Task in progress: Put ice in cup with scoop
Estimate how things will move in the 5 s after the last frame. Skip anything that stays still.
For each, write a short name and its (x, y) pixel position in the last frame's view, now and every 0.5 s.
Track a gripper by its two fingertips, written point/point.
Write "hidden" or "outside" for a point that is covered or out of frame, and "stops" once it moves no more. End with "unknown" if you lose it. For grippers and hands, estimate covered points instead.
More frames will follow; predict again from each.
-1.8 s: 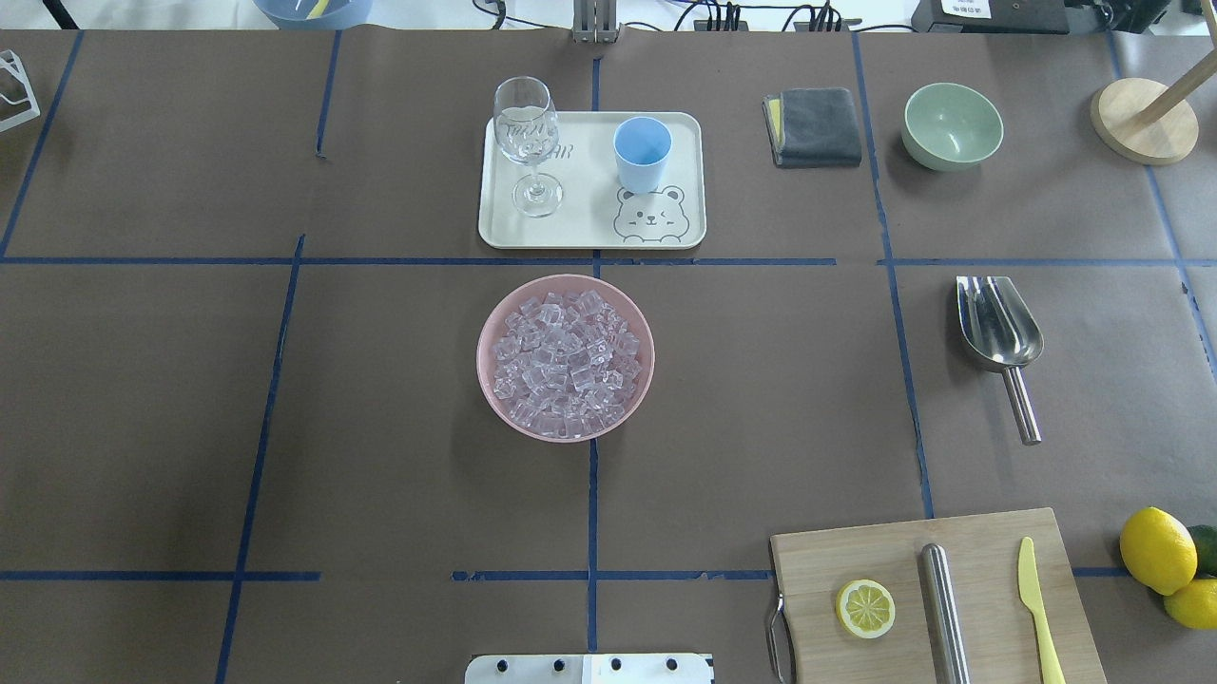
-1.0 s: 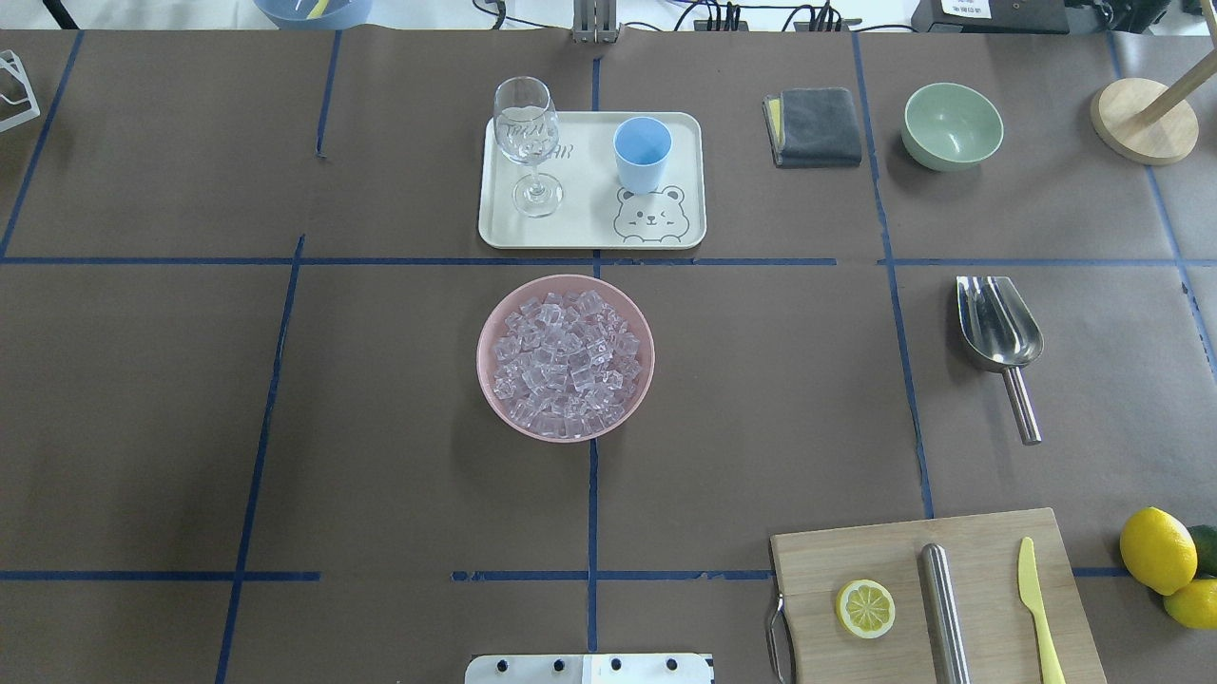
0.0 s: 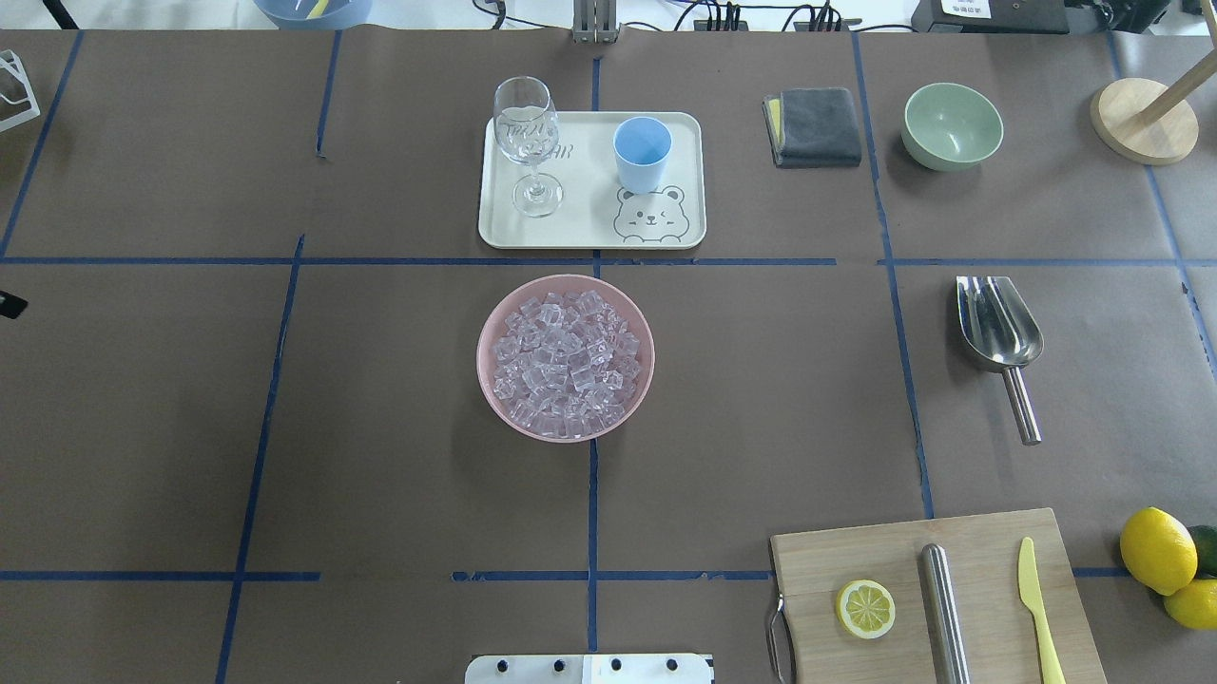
robot's left gripper: outside/(18, 314) (162, 300)/(167, 362) (316, 305)/(317, 372) (430, 345)/(431, 414) (456, 354)/(457, 421) stops
robot's right gripper: outside outside outside (1180, 333)/outside (1109, 389)/(1173, 385) (1044, 404)/(1111, 405) (1010, 406)/(1078, 405) (999, 415)/(1067, 411) (986, 418)/(1052, 414) (981, 415)/(1029, 412) (997, 414)/(1013, 413)

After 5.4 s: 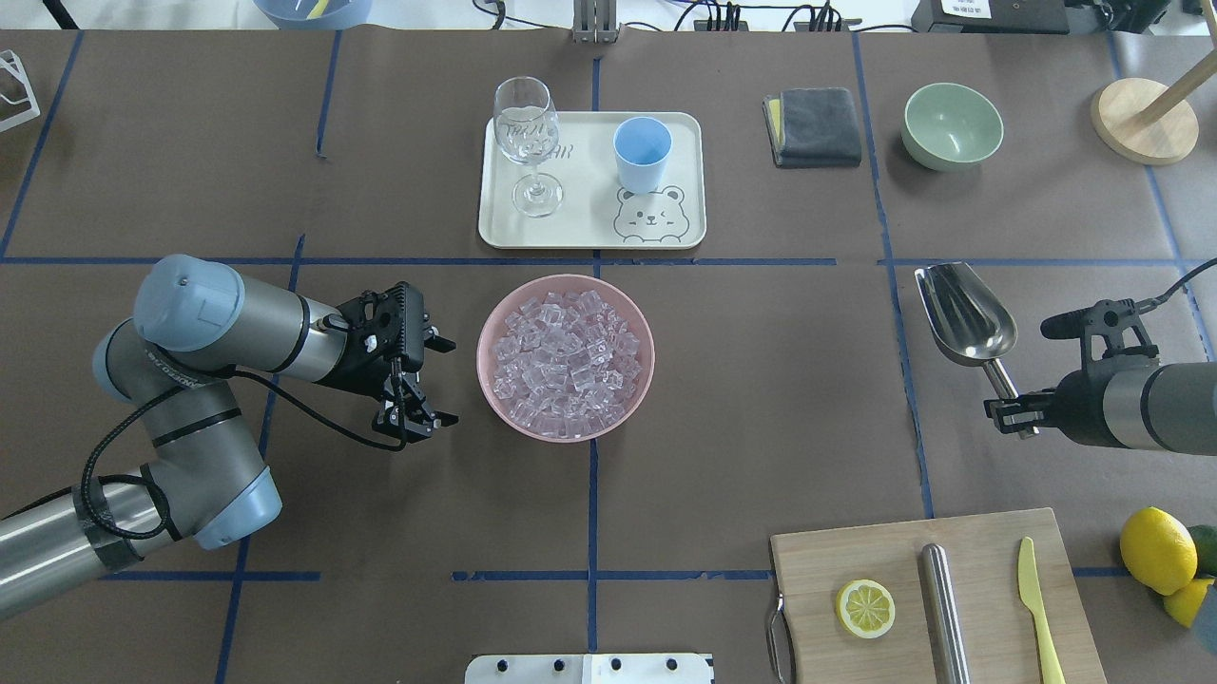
metal scoop: (972, 331) (914, 325) (826, 317) (741, 310) (680, 312) (656, 340) (666, 358) (675, 376) (669, 371) hidden hidden
robot's right gripper: (983, 408)/(998, 404) (936, 410)/(950, 404) (866, 421)/(879, 412) (788, 391)/(800, 380) (733, 398)/(747, 386) (726, 413)/(739, 399) (744, 420)/(756, 403) (766, 415)/(775, 395) (762, 393)/(769, 373) (754, 373)/(760, 352) (751, 368)/(756, 347)

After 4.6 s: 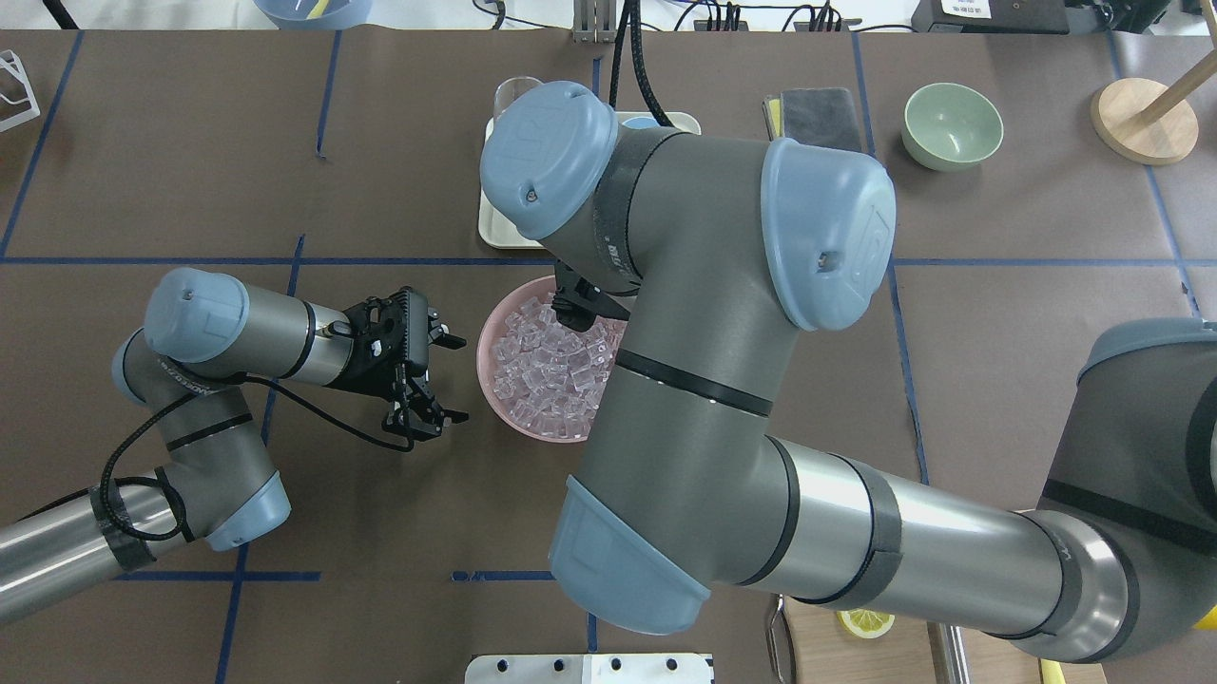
metal scoop: hidden (666, 361) (663, 364) (645, 367) hidden hidden (597, 376) stops
robot's left gripper: (459, 352)/(461, 419) (463, 352)/(463, 420) (464, 351)/(464, 420) (464, 351)/(465, 420) (468, 350)/(469, 418) (480, 337)/(484, 405) (482, 335)/(486, 404) stops
robot's right gripper: (754, 371)/(760, 351) (750, 368)/(755, 348) (743, 380)/(747, 360) (715, 384)/(720, 364) (705, 393)/(710, 373) (698, 407)/(703, 388) (690, 402)/(695, 384) (692, 404)/(697, 386) (671, 405)/(679, 389) (676, 410)/(684, 394) (667, 417)/(676, 402)

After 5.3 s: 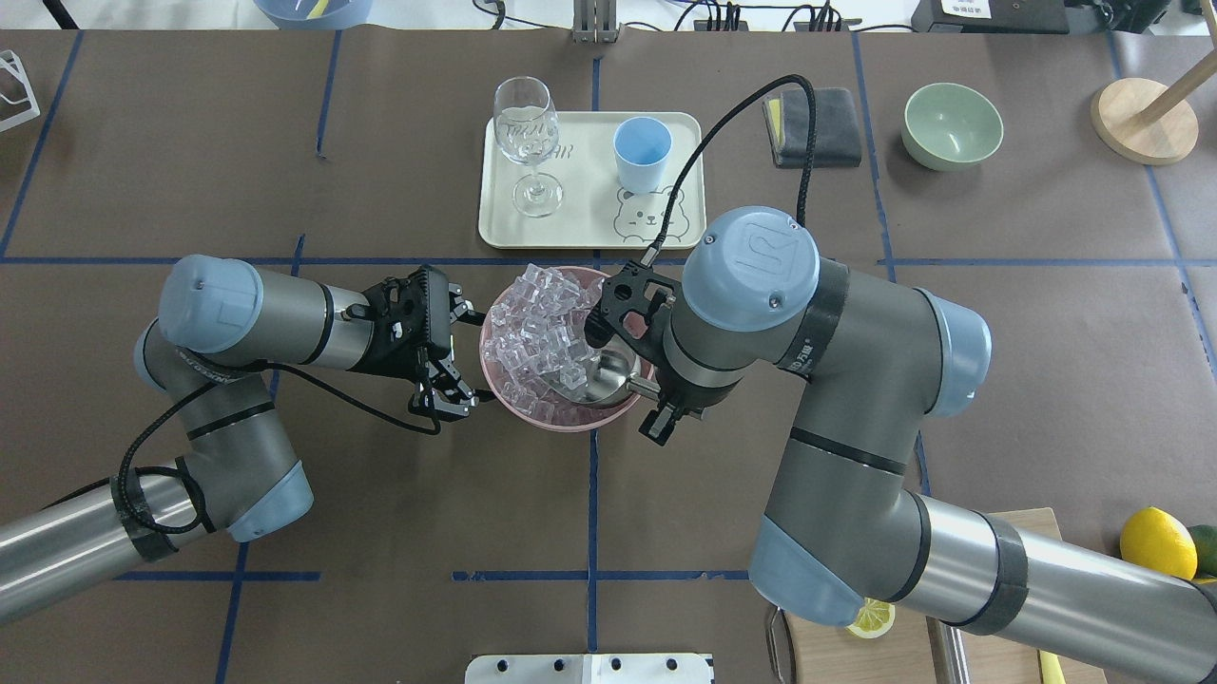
metal scoop: (593, 371) (590, 369) (584, 366) (581, 366) (580, 369) (581, 370) (582, 365) (584, 362) (587, 357) (594, 337) (625, 278)
robot's left gripper: (485, 327)/(489, 397) (484, 324)/(488, 394) (482, 319)/(486, 389) (482, 315)/(487, 386) (480, 312)/(485, 383) (479, 310)/(485, 381) (477, 308)/(483, 378) (476, 305)/(482, 375) (475, 303)/(481, 373) (470, 295)/(477, 365) (462, 284)/(470, 354)
robot's right gripper: (663, 418)/(672, 403) (655, 422)/(666, 408) (640, 415)/(652, 402) (639, 429)/(652, 416) (625, 447)/(639, 435) (621, 452)/(636, 441) (621, 435)/(636, 424) (610, 438)/(626, 428) (617, 433)/(634, 423) (625, 412)/(642, 404) (654, 342)/(672, 336)

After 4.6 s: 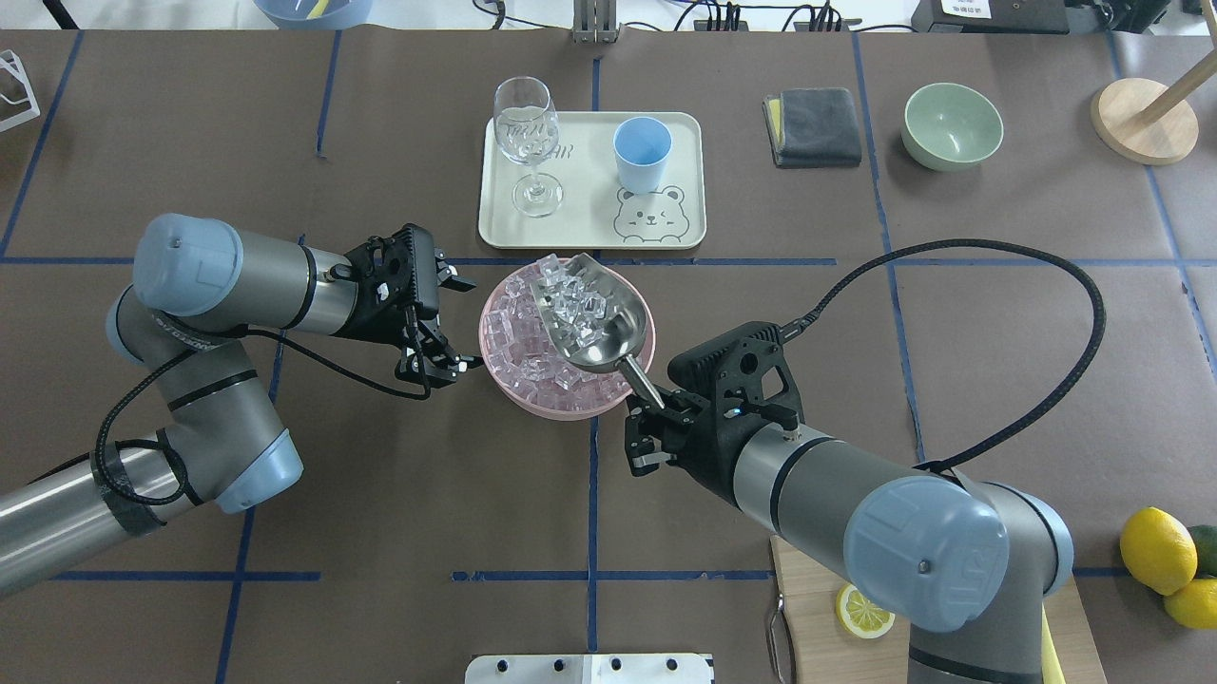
metal scoop: (597, 329) (631, 266) (657, 204) (664, 172) (674, 175) (681, 174) (689, 172) (698, 170) (776, 183) (895, 218) (986, 266)
robot's left gripper: (469, 293)/(476, 363) (461, 283)/(469, 352) (458, 279)/(466, 348) (458, 278)/(466, 347) (457, 278)/(466, 347) (457, 278)/(466, 347) (457, 278)/(465, 347) (444, 270)/(453, 338) (391, 254)/(403, 321) (289, 243)/(306, 307) (197, 246)/(221, 307)
robot's right gripper: (630, 399)/(647, 391) (658, 333)/(675, 328) (671, 276)/(689, 272) (674, 222)/(692, 220) (683, 233)/(700, 231) (687, 222)/(705, 220) (690, 218)/(708, 215) (698, 218)/(717, 215) (783, 232)/(802, 230) (911, 276)/(929, 277) (984, 326)/(1001, 329)

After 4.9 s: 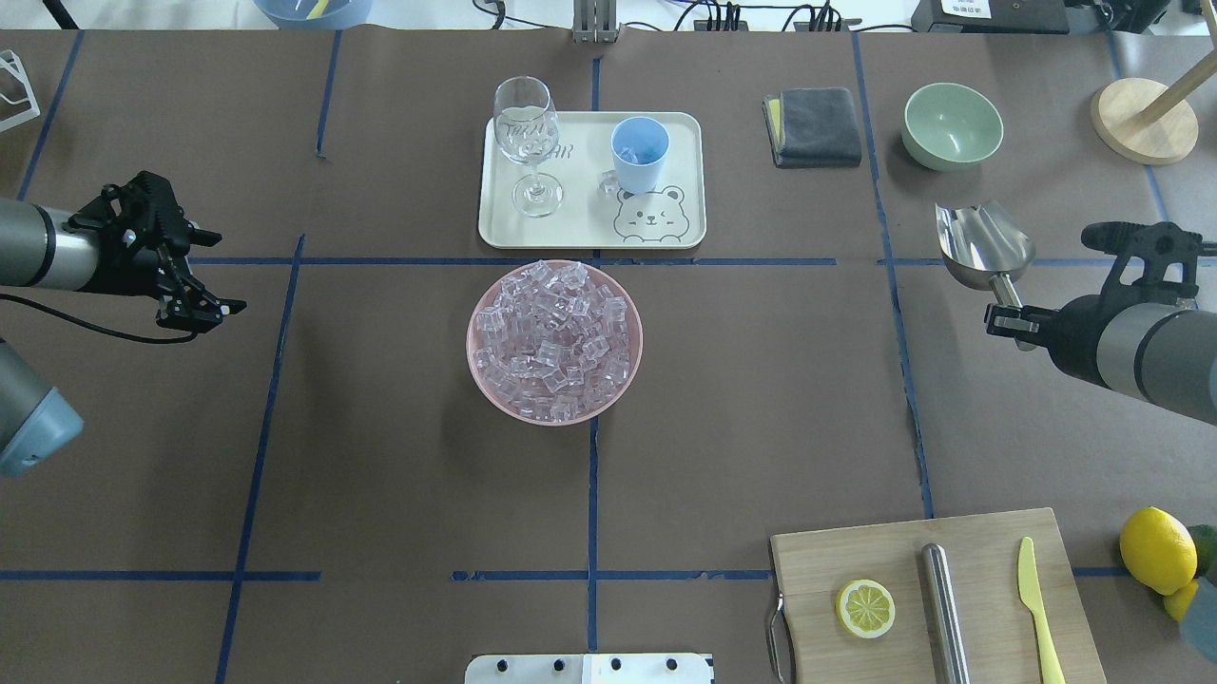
metal scoop: (989, 258) (976, 288) (963, 318) (960, 335) stops
robot's left gripper: (216, 248)/(238, 309) (152, 249)/(175, 311) (125, 244)/(150, 307) (122, 242)/(148, 304) (116, 237)/(142, 300) (81, 217)/(112, 280) outside outside outside outside outside
robot's right gripper: (983, 315)/(1001, 317) (968, 350)/(985, 353) (952, 380)/(969, 383) (951, 395)/(967, 397) (948, 401)/(976, 404) (940, 408)/(1007, 414) (1003, 376)/(1076, 376) (1167, 334)/outside outside outside outside

